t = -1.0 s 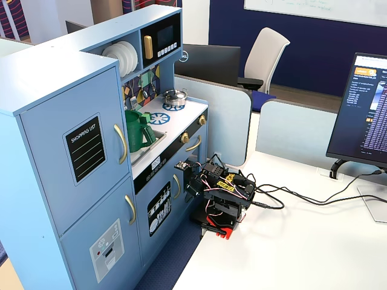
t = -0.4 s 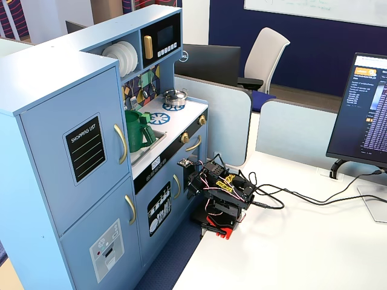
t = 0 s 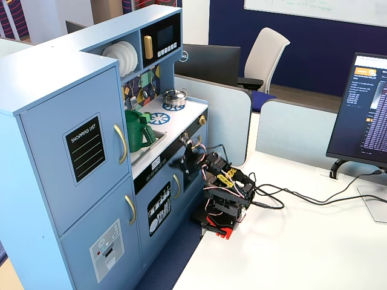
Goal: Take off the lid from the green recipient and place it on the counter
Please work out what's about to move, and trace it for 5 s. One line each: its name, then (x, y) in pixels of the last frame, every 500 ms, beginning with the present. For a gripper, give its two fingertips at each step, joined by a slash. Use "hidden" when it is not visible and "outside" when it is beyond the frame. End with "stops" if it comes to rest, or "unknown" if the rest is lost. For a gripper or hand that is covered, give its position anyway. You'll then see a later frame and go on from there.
green lid: (134, 117) (134, 117) (134, 117) (134, 117) (134, 117) (134, 116) (133, 114) (138, 104) (157, 94) (169, 104) (170, 112)
black robot gripper: (169, 166)/(174, 161) (154, 145)/(164, 133) (146, 135)/(158, 122) (140, 128)/(153, 115) (135, 124)/(149, 112) (133, 123)/(145, 112) (137, 117)/(144, 111) (142, 107)/(149, 102) (164, 97)/(171, 95) (174, 106)/(182, 105) (171, 112)/(182, 110)

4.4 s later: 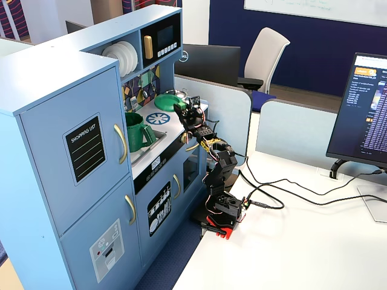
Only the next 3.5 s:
green lid: (169, 103) (170, 110) (171, 117) (171, 123) stops
black robot gripper: (174, 105)/(181, 105) (172, 111)/(182, 109) (169, 116)/(183, 114) (167, 121)/(183, 118) (184, 151)/(191, 149) (187, 190)/(190, 188) (185, 199)/(188, 198) (184, 201)/(187, 199)

